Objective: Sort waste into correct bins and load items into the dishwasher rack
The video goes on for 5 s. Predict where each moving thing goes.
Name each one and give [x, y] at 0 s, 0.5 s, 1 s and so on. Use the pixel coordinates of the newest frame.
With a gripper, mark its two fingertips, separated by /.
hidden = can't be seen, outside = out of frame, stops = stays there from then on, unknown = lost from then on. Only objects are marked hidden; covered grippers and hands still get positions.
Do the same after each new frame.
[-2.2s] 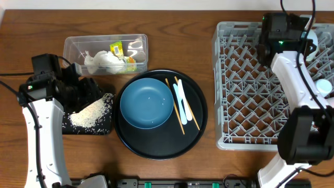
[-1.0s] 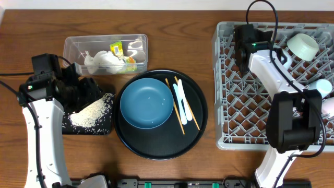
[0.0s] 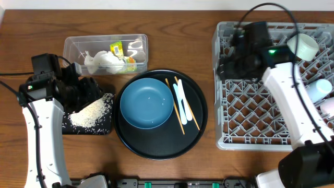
large blue bowl: [147, 103] [147, 103] [146, 104] [149, 103] [173, 78] [223, 56] [280, 39] [295, 36] [287, 40] [277, 44] [275, 45]
robot's right gripper: [216, 72]/[236, 71] [171, 93]/[188, 87] [166, 101]/[173, 99] [168, 99]/[168, 99] [184, 80]/[184, 80] [262, 57]/[262, 57] [319, 46]/[319, 46] [310, 46]/[310, 46] [301, 44]/[301, 44] [290, 45]/[290, 45] [291, 45]/[291, 45]

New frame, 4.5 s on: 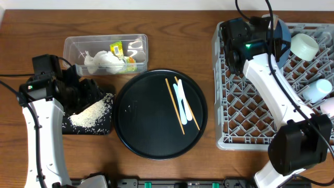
large blue bowl: [277, 44] [275, 45] [274, 47] [271, 48] [269, 50] [268, 55] [266, 58] hidden hidden hidden hidden
robot's right gripper: [290, 45]/[290, 45] [291, 45]/[291, 45] [283, 45]/[283, 45] [287, 39]/[287, 39] [280, 42]/[280, 42] [280, 46]/[280, 46] [267, 46]/[267, 46] [258, 62]/[261, 60] [253, 65]/[264, 62] [255, 60]/[274, 61] [241, 65]/[260, 65]

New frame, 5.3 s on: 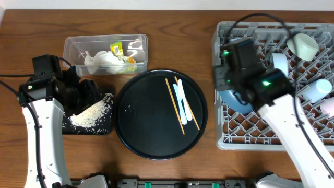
wooden chopstick: [175, 107] [175, 107] [175, 107] [175, 107] [175, 106] [178, 105] [189, 92] [237, 83] [270, 85] [276, 86] [275, 87]
robot's right gripper: [214, 74]/[232, 71] [180, 98]/[192, 94] [169, 101]/[178, 98] [170, 103]/[176, 100] [175, 101]/[175, 101] [175, 101]/[175, 101] [186, 85]/[186, 85] [246, 74]/[246, 74] [277, 78]/[277, 78] [277, 81]/[277, 81] [275, 79]/[275, 79]

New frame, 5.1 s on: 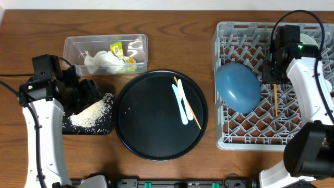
wooden chopstick: [275, 87] [274, 90] [271, 95] stops
light blue plastic utensil: [181, 104] [181, 104] [181, 104] [181, 104] [181, 104] [181, 104] [181, 104] [182, 103] [182, 100] [191, 97] [232, 92]
white plastic utensil: [185, 100] [185, 100] [185, 100] [185, 100] [185, 100] [185, 100] [184, 101] [183, 101] [182, 98] [192, 95] [233, 90]
robot's right gripper: [275, 79]/[275, 79] [273, 85]/[273, 85] [268, 85]/[278, 85] [256, 74]/[267, 72] [199, 83]/[208, 78] [177, 102]/[186, 97] [179, 105]/[186, 102] [183, 104]/[183, 104] [182, 98]/[182, 98] [186, 92]/[186, 92] [247, 80]/[247, 80]

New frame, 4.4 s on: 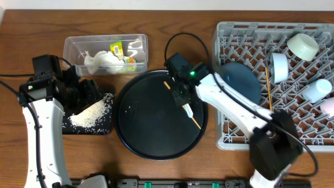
wooden chopstick: [182, 105] [182, 105] [182, 105] [182, 105] [182, 105] [182, 105] [182, 105] [182, 105] [181, 106] [179, 97] [215, 85]
light blue plastic utensil: [183, 98] [224, 93] [264, 88] [271, 92] [264, 96] stops
white plastic utensil: [184, 96] [224, 91] [265, 86] [272, 91] [269, 95] [267, 97] stops
robot's right gripper: [184, 96]/[184, 96] [233, 79]/[233, 79] [272, 82]/[272, 82] [274, 89]/[274, 89] [267, 91]/[279, 90] [252, 67]/[264, 66] [190, 84]/[200, 78] [175, 105]/[183, 98] [180, 104]/[180, 104] [180, 99]/[180, 99] [213, 70]/[213, 70]

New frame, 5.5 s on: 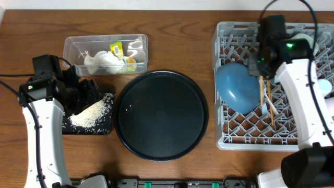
small pale blue bowl: [279, 67] hidden [277, 67] [271, 68] stops
wooden chopstick: [261, 73] [273, 87] [273, 92] [272, 94] [271, 95] [280, 90] [286, 93] [282, 98] stops
robot's left gripper: [91, 102]/[103, 94] [91, 102]/[103, 94] [91, 102]/[103, 94] [91, 102]/[103, 94] [91, 102]/[103, 94] [91, 102]/[103, 94] [91, 102]/[103, 94] [91, 102]/[103, 94] [90, 101]/[104, 92] [114, 89]/[141, 89] [103, 112]/[131, 111]
robot's right gripper: [264, 69]/[264, 69] [276, 87]/[276, 87] [274, 87]/[274, 87] [272, 88]/[272, 88] [271, 89]/[271, 89] [285, 84]/[285, 84] [287, 87]/[288, 88] [284, 92]/[286, 92] [270, 89]/[282, 90] [255, 76]/[280, 78] [254, 88]/[279, 94]

